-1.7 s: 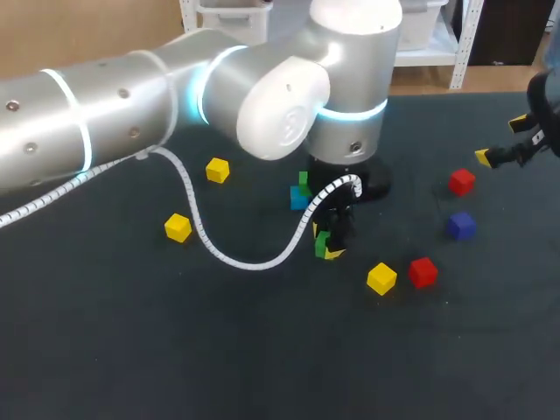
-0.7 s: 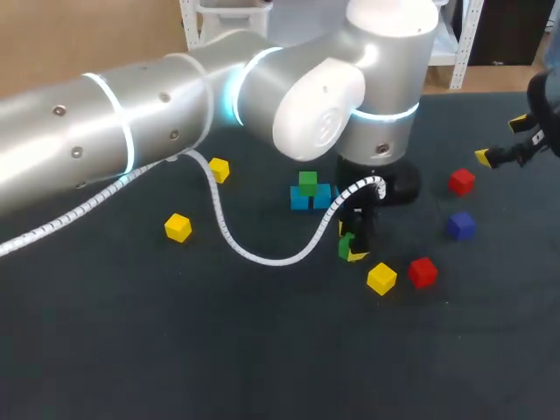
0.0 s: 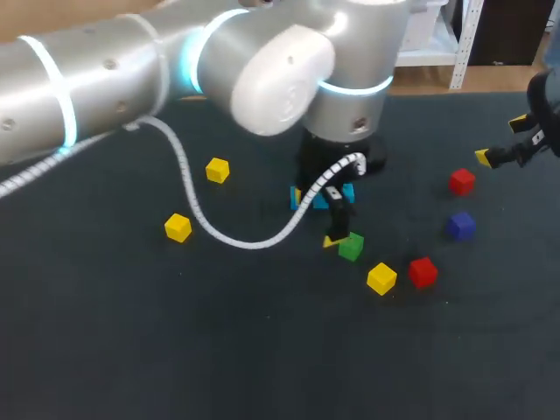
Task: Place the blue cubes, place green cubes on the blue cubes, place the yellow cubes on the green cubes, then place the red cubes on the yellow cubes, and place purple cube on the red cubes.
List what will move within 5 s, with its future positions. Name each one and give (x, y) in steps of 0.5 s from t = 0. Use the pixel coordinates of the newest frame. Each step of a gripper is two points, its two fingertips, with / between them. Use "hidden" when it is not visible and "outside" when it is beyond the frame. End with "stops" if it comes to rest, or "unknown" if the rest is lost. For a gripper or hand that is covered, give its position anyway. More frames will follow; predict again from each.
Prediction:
robot's left gripper: (303, 202)/(327, 241) (236, 193)/(269, 230) (162, 200)/(203, 233) (143, 166)/(184, 199) (137, 131)/(176, 165) (150, 142)/(189, 172) (150, 134)/(188, 164) (142, 134)/(188, 159) (145, 124)/(191, 150) stops
robot's right gripper: (482, 157)/(513, 128) (482, 157)/(513, 128) (482, 157)/(513, 128) (482, 157)/(513, 128) (482, 157)/(513, 128) (482, 157)/(513, 128) (482, 157)/(513, 128) (482, 157)/(513, 128) (482, 157)/(513, 128) (482, 157)/(513, 128) (469, 132)/(493, 92)

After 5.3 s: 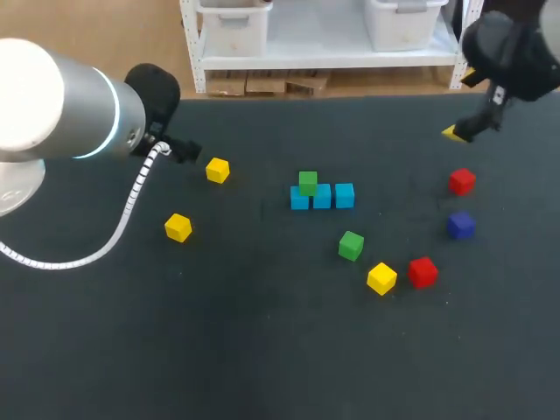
green cube: (351, 246) (351, 246) (351, 246) (351, 246) (351, 246) (351, 246) (351, 246) (357, 238) (362, 238) stops
robot's right gripper: (451, 133)/(467, 85) (409, 144)/(417, 96) (388, 171)/(394, 131) (376, 199)/(385, 160) (360, 234)/(376, 195) (355, 251)/(370, 213) (344, 251)/(357, 215) (343, 243)/(350, 225) (347, 242)/(352, 227) (349, 254)/(365, 219) (350, 250)/(377, 220)

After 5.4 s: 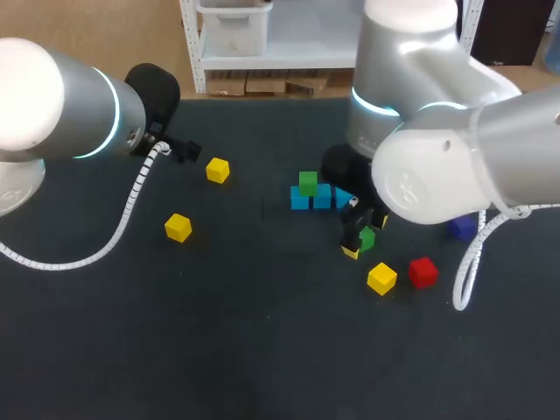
green cube: (362, 238) (360, 237) (363, 220) (371, 190) (359, 183) (351, 180) (345, 178) (339, 178) (335, 183) stops
robot's right gripper: (354, 255)/(377, 228) (357, 245)/(366, 234) (360, 230)/(365, 217) (376, 192)/(376, 178) (361, 189)/(361, 175) (354, 183)/(352, 170) (349, 182)/(347, 170) (341, 182)/(339, 171) (338, 186)/(336, 175) stops

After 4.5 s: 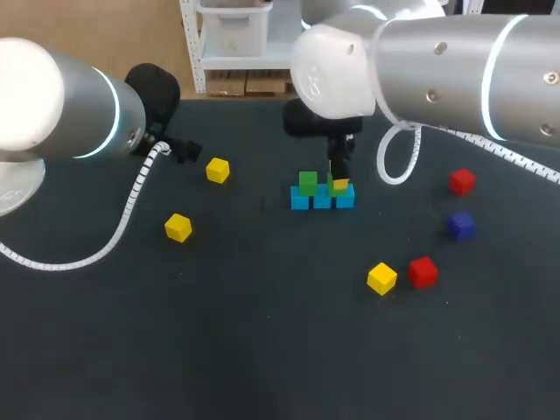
robot's right gripper: (340, 187)/(337, 177) (340, 188)/(338, 177) (340, 188)/(337, 178) (343, 197)/(336, 167) (339, 187)/(337, 176) (339, 187)/(337, 177) (340, 187)/(337, 177) (340, 187)/(338, 176) (340, 187)/(338, 176) (342, 196)/(336, 166) (355, 172)/(356, 140)

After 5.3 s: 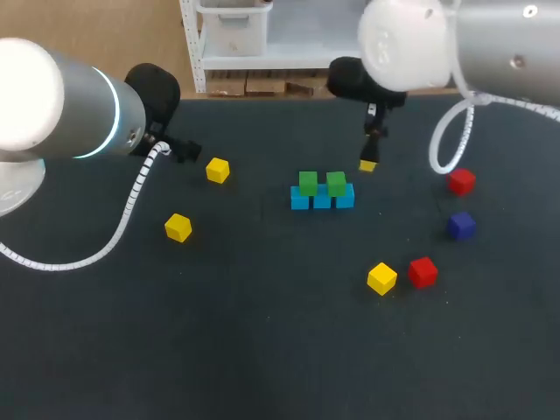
yellow cube: (382, 278) (382, 278) (382, 278) (382, 278) (382, 278) (382, 278) (382, 277) (384, 261) (388, 228) (388, 190) (395, 188)
robot's right gripper: (367, 168)/(372, 136) (385, 174)/(391, 140) (393, 193)/(401, 159) (375, 236)/(387, 200) (378, 265)/(393, 230) (374, 282)/(391, 247) (379, 287)/(391, 262) (381, 273)/(386, 261) (397, 230)/(399, 216) (393, 194)/(393, 178) (397, 194)/(399, 179)

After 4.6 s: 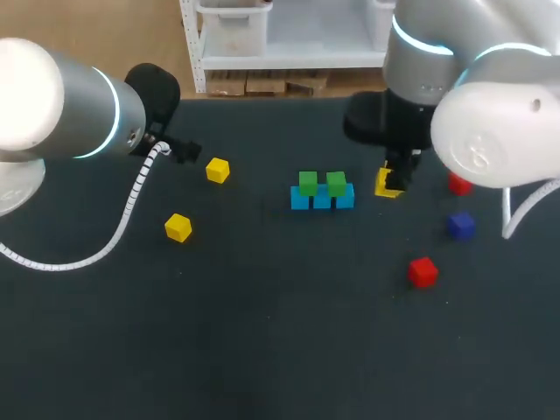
yellow cube: (388, 183) (397, 189) (400, 197) (404, 201) stops
robot's left gripper: (146, 124)/(192, 150) (146, 124)/(192, 150) (146, 124)/(192, 150) (146, 124)/(192, 150) (146, 124)/(192, 150) (146, 124)/(192, 150) (146, 124)/(192, 150) (146, 124)/(192, 150) (146, 124)/(192, 150) (136, 115)/(179, 146) (160, 119)/(205, 140)
robot's right gripper: (391, 192)/(391, 176) (400, 198)/(401, 183) (402, 208)/(405, 195) (406, 208)/(410, 197) (401, 211)/(412, 187) (404, 198)/(426, 167) (420, 156)/(446, 121) (443, 106)/(477, 69) (457, 97)/(493, 59) stops

